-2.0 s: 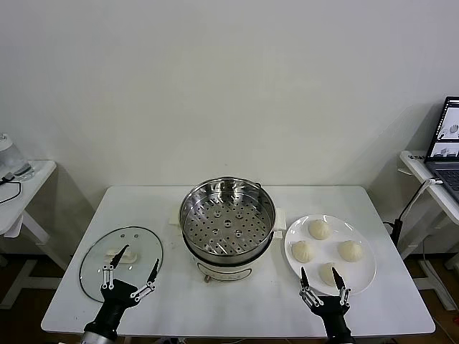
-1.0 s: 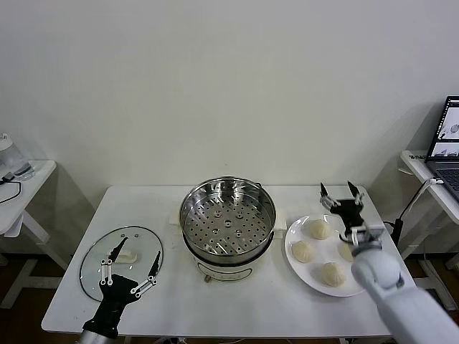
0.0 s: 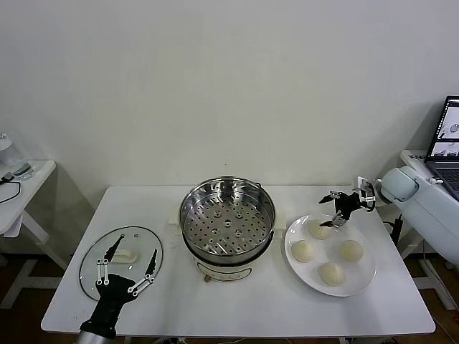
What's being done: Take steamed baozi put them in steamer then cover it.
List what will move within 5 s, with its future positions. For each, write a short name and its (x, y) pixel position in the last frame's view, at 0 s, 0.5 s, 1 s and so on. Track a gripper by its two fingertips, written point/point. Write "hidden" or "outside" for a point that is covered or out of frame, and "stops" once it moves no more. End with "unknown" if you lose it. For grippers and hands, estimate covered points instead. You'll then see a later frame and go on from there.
white baozi: (319, 229) (319, 229) (319, 229) (309, 208) (281, 183) (248, 191) (226, 199) (224, 203) stops
robot's left gripper: (120, 239)/(155, 252) (118, 240)/(154, 252) (118, 240)/(153, 253) (118, 239)/(154, 251) (118, 238)/(154, 250) (117, 237)/(154, 250) (113, 235)/(151, 247) (111, 233)/(149, 245) (114, 232)/(152, 245) (118, 231)/(155, 244) (119, 232)/(156, 245)
robot's right gripper: (326, 209)/(328, 232) (325, 217)/(330, 239) (321, 220)/(327, 238) (308, 193)/(318, 211) (252, 163)/(273, 176) (225, 188)/(249, 194) (219, 199)/(242, 202) (216, 198)/(242, 203) (254, 170)/(273, 190) (307, 202)/(318, 225) (311, 229)/(320, 253)

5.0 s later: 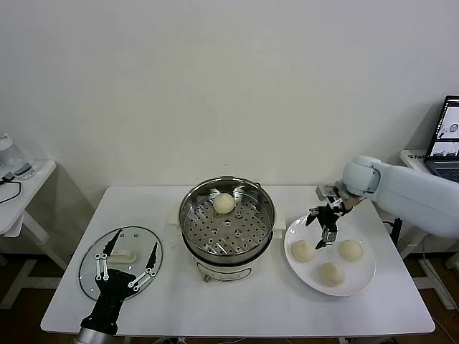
white baozi: (303, 251) (303, 251) (303, 246) (305, 223) (280, 197) (237, 197) (214, 213) (211, 218) (207, 224) (204, 227) (204, 227)
robot's right gripper: (311, 229)/(320, 253) (305, 239)/(313, 262) (303, 243)/(309, 261) (306, 219)/(314, 236) (274, 178)/(286, 196) (225, 194)/(236, 210) (210, 210)/(220, 227) (202, 216)/(213, 236) (215, 202)/(228, 225) (293, 187)/(308, 210) (333, 234)/(349, 258)

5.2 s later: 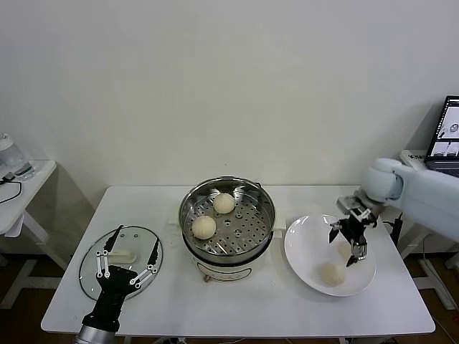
white baozi: (332, 274) (332, 274) (323, 263) (299, 235) (276, 208) (249, 212) (243, 232) (241, 238) stops
robot's left gripper: (120, 228)/(158, 241) (119, 229)/(157, 242) (118, 228)/(156, 241) (118, 227)/(156, 240) (120, 227)/(158, 240) (119, 227)/(157, 241) (111, 224)/(151, 237) (108, 223)/(148, 235) (108, 222)/(148, 235) (114, 224)/(153, 237) (113, 226)/(152, 239)
robot's right gripper: (335, 246)/(352, 270) (331, 258)/(348, 283) (328, 264)/(343, 285) (322, 243)/(338, 263) (278, 192)/(298, 207) (236, 214)/(262, 219) (235, 235)/(259, 235) (228, 241)/(256, 239) (235, 213)/(264, 220) (312, 188)/(327, 211) (350, 224)/(360, 248)

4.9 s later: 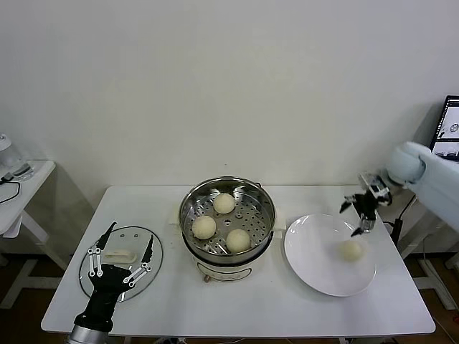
white baozi: (351, 250) (351, 250) (351, 250) (341, 232) (305, 199) (265, 193) (251, 205) (253, 211) (255, 216) stops
robot's left gripper: (113, 225)/(152, 238) (114, 228)/(153, 241) (113, 228)/(152, 241) (114, 229)/(153, 242) (115, 227)/(154, 241) (114, 226)/(153, 239) (111, 225)/(151, 238) (109, 226)/(149, 238) (108, 225)/(148, 237) (110, 224)/(149, 237) (107, 218)/(146, 231)
robot's right gripper: (347, 217)/(357, 241) (356, 237)/(364, 260) (352, 243)/(359, 263) (344, 227)/(352, 246) (299, 183)/(309, 202) (260, 185)/(271, 203) (251, 199)/(262, 216) (253, 205)/(264, 222) (253, 202)/(267, 223) (238, 187)/(250, 211) (231, 124)/(223, 153)

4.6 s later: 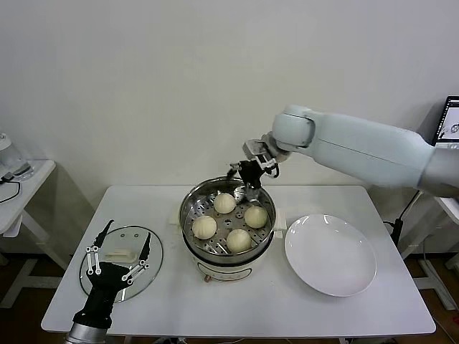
glass lid with cream handle: (121, 264) (121, 264) (121, 264) (121, 264) (121, 264) (121, 264) (121, 264) (121, 264) (119, 263) (115, 262) (142, 235)
robot's left gripper: (110, 223)/(149, 236) (106, 216)/(144, 229) (102, 216)/(137, 229) (109, 235)/(132, 250) (110, 252)/(124, 268) (104, 247)/(115, 262) (109, 240)/(119, 255) (111, 236)/(120, 250) (114, 240)/(118, 247) (111, 241)/(112, 244) (88, 204)/(91, 206)
robot's right gripper: (231, 179)/(241, 205) (240, 116)/(227, 143) (304, 122)/(276, 134) (357, 184)/(327, 182) (364, 220)/(335, 216) (361, 228)/(332, 224) (361, 230)/(332, 227) (362, 232)/(332, 229) (362, 228)/(332, 225) stops

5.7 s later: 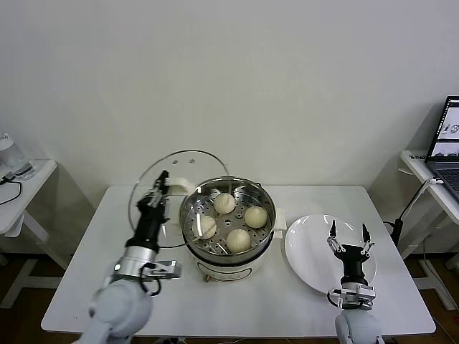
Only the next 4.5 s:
glass lid with cream handle: (180, 199) (214, 209) (219, 211) (225, 214) stops
robot's left gripper: (161, 171)/(163, 174) (200, 177)/(202, 180) (217, 183)/(218, 186) (225, 187)/(225, 190) (226, 188)/(226, 191) (225, 189)/(225, 192) (224, 188)/(224, 196) (218, 184)/(222, 204) (165, 170)/(189, 190) (134, 199)/(165, 210)
robot's right gripper: (367, 226)/(337, 222) (363, 226)/(333, 223) (361, 225)/(331, 222) (360, 225)/(330, 222) (360, 225)/(330, 222) (360, 225)/(331, 222) (359, 224)/(330, 221) (360, 223)/(330, 220) (354, 228)/(326, 224) (348, 236)/(320, 232)

